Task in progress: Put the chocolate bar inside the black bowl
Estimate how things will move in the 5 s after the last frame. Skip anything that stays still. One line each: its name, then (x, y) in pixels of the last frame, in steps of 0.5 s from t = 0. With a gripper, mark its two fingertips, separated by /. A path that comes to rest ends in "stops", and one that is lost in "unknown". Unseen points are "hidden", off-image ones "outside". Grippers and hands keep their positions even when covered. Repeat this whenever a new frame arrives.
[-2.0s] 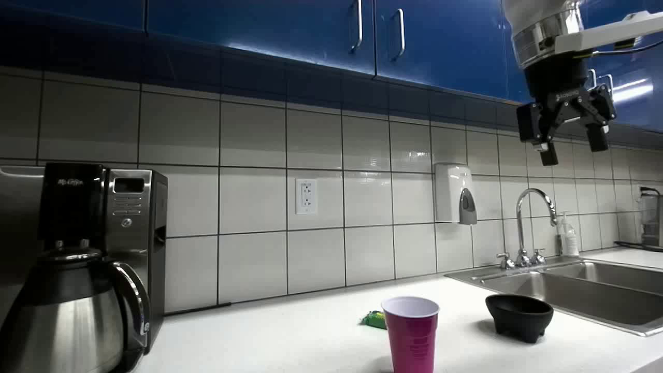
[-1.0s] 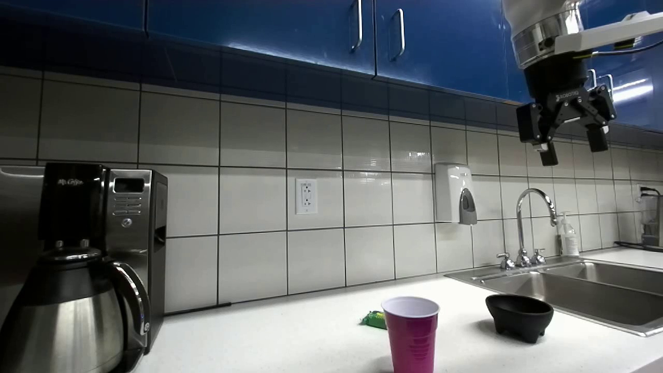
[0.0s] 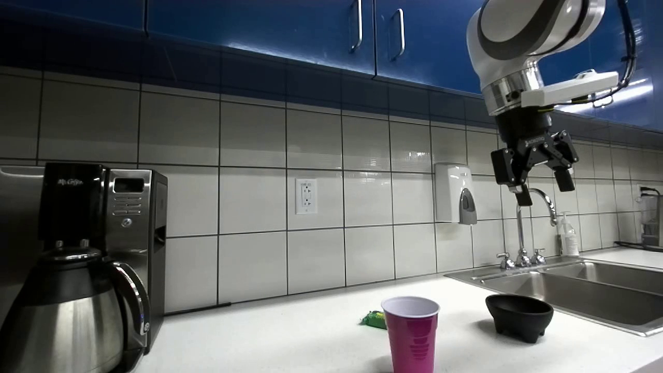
gripper: (564, 192)/(528, 205) (540, 224)/(509, 239) (517, 245)/(489, 261) (485, 253)/(457, 267) (449, 259)/(421, 274) (432, 265)/(409, 281) (420, 269)/(402, 286) (408, 286)/(392, 304) (403, 297)/(388, 315) (401, 309)/(387, 327) (401, 309)/(387, 328)

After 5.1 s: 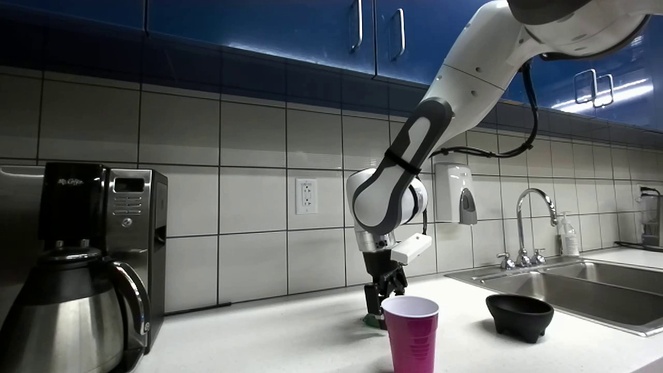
green wrapped chocolate bar: (391, 322) (391, 322) (391, 322) (391, 323) (392, 321) (394, 310) (406, 305) (428, 302) (455, 300) (477, 286) (493, 280)
gripper: (401, 309)/(387, 328) (399, 310)/(385, 329) (396, 310)/(383, 328) (393, 322)/(387, 330) (393, 318)/(387, 327) (390, 305)/(384, 313) (405, 303)/(399, 311) (427, 304)/(419, 312) (454, 301)/(445, 309) (476, 283)/(466, 289) (493, 278)/(482, 284)

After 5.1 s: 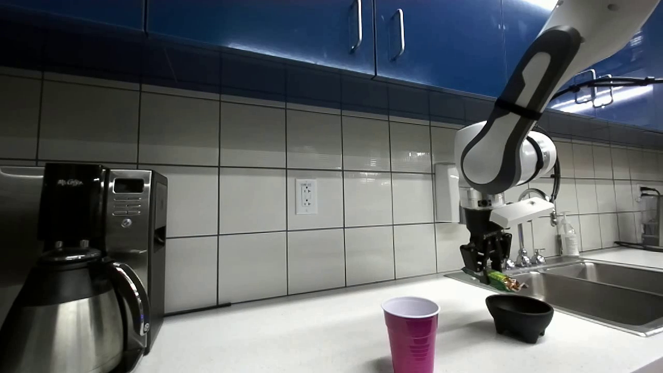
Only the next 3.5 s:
green wrapped chocolate bar: (497, 280) (497, 289) (498, 296) (501, 299) (504, 300) stops
gripper: (496, 278)/(485, 284) (498, 288)/(487, 294) (494, 292)/(482, 298) (498, 283)/(475, 296) (495, 271)/(474, 285) (502, 263)/(480, 276) (518, 273)/(493, 287) (522, 276)/(497, 291)

